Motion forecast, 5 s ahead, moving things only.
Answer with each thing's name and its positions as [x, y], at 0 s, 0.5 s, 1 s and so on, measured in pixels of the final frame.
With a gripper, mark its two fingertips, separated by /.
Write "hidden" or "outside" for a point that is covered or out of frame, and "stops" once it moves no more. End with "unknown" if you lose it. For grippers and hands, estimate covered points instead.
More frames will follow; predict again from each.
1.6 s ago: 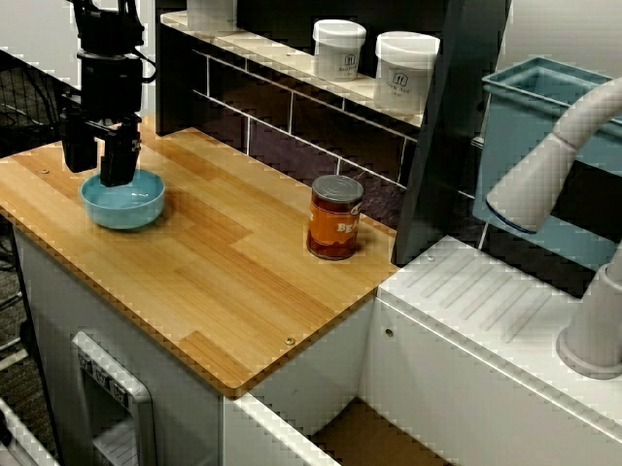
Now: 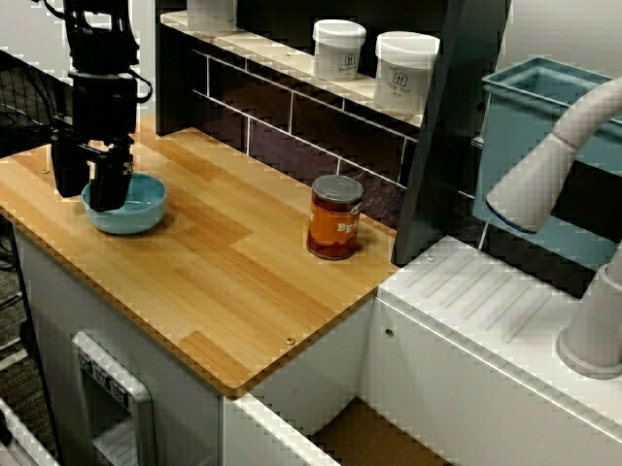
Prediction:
light blue bowl: [124, 204] [133, 210] [139, 214] [139, 214] [139, 214] [139, 214] [149, 217] [162, 221] [178, 231] [188, 244] [190, 250]
black two-finger gripper: [72, 194]/[106, 209] [77, 183]/[111, 197] [88, 185]/[122, 201] [105, 209]/[141, 228] [108, 217]/[145, 238] [120, 203]/[156, 223] [142, 209]/[179, 235] [166, 222]/[204, 255] [186, 239]/[226, 278] [192, 254]/[233, 289] [184, 243]/[225, 266]

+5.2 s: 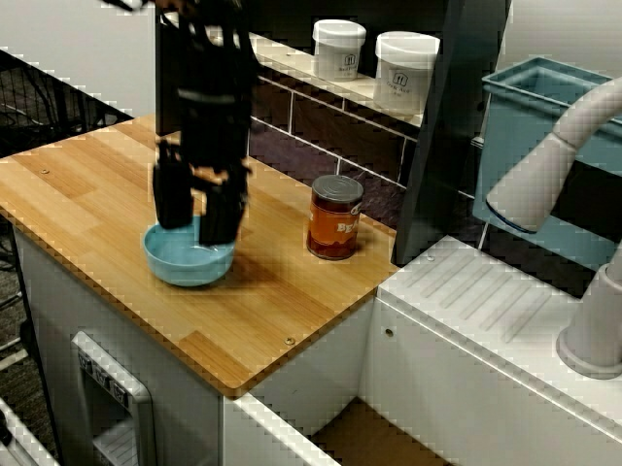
light blue bowl: [190, 250] [190, 250] [190, 250] [190, 250] [190, 250] [186, 246] [178, 236] [174, 231] stops
black two-finger gripper: [176, 225]/[217, 242] [157, 218]/[197, 234] [139, 211]/[178, 226] [135, 215]/[173, 229] [135, 225]/[173, 240] [129, 218]/[166, 233] [115, 193]/[151, 206] [100, 162]/[135, 170] [90, 143]/[123, 148] [85, 143]/[119, 148] [84, 149]/[118, 154]

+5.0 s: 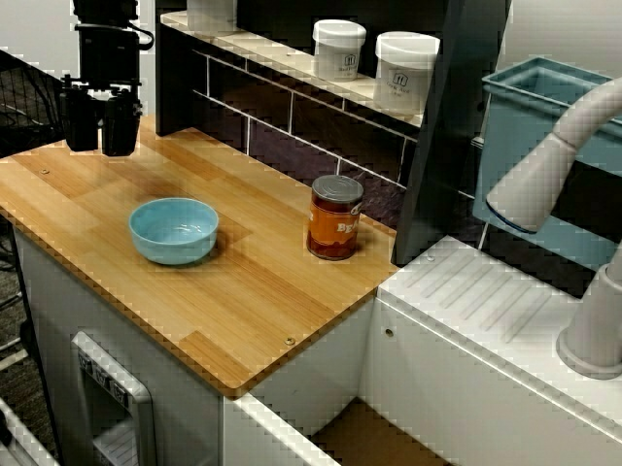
black two-finger gripper: [84, 149]/[118, 154] [83, 152]/[117, 156] [83, 152]/[117, 157] [83, 150]/[116, 154] [83, 143]/[116, 148] [84, 134]/[117, 138] [88, 143]/[121, 148] [102, 161]/[135, 171] [130, 192]/[164, 209] [156, 221]/[192, 243] [170, 233]/[207, 256]

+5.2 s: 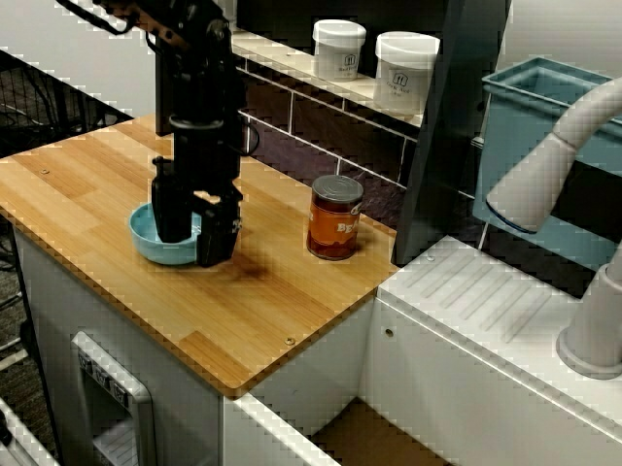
light blue bowl: [174, 231] [177, 238] [182, 249] [187, 262] [191, 270] [191, 270] [191, 270] [191, 270] [191, 270] [191, 270] [191, 264]
black two-finger gripper: [176, 240]/[213, 263] [187, 247]/[227, 287] [193, 259]/[235, 297] [198, 272]/[241, 302] [193, 271]/[235, 297] [172, 251]/[211, 274] [151, 231]/[188, 252] [144, 227]/[180, 248] [146, 236]/[183, 256] [144, 248]/[180, 269] [140, 251]/[174, 273]

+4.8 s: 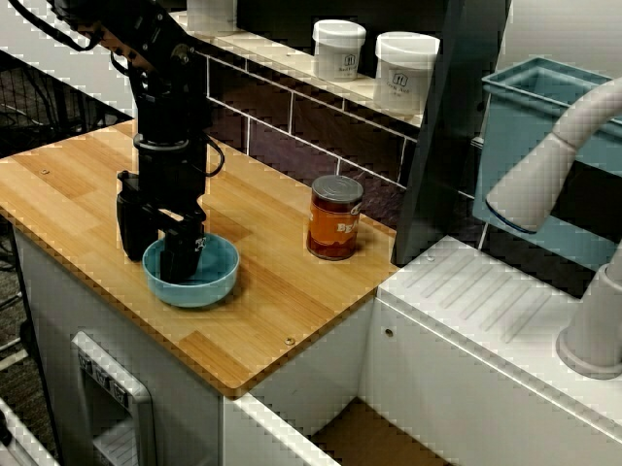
light blue bowl: [191, 270] [188, 254] [177, 230] [166, 207] [163, 202] [163, 202] [163, 202] [173, 207] [185, 216] [199, 233] [202, 236]
black two-finger gripper: [142, 257]/[176, 280] [137, 237]/[170, 258] [129, 199]/[161, 216] [120, 160]/[152, 173] [107, 147]/[136, 157] [83, 150]/[109, 161] [78, 165]/[101, 180] [109, 170]/[134, 183] [130, 177]/[158, 191] [138, 187]/[166, 203] [143, 199]/[173, 216]

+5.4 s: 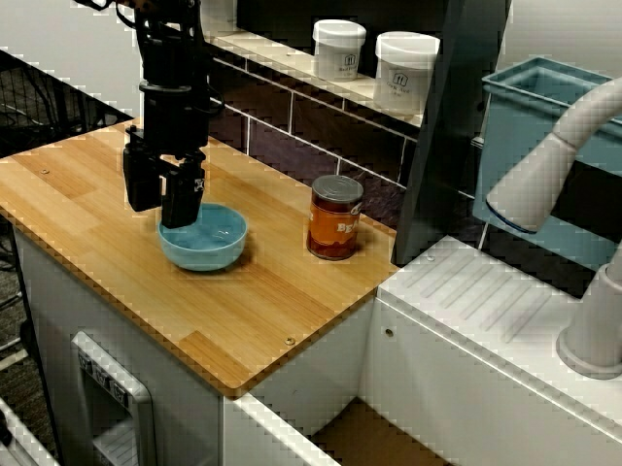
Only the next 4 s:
light blue bowl: [202, 236] [205, 238] [217, 248] [224, 258] [234, 269] [261, 288] [291, 326] [332, 398] [397, 464]
black two-finger gripper: [146, 208]/[178, 225] [166, 217]/[200, 234] [174, 235]/[211, 253] [173, 249]/[210, 268] [183, 259]/[221, 280] [210, 278]/[250, 300] [238, 301]/[279, 327] [259, 318]/[299, 353] [264, 318]/[305, 355]

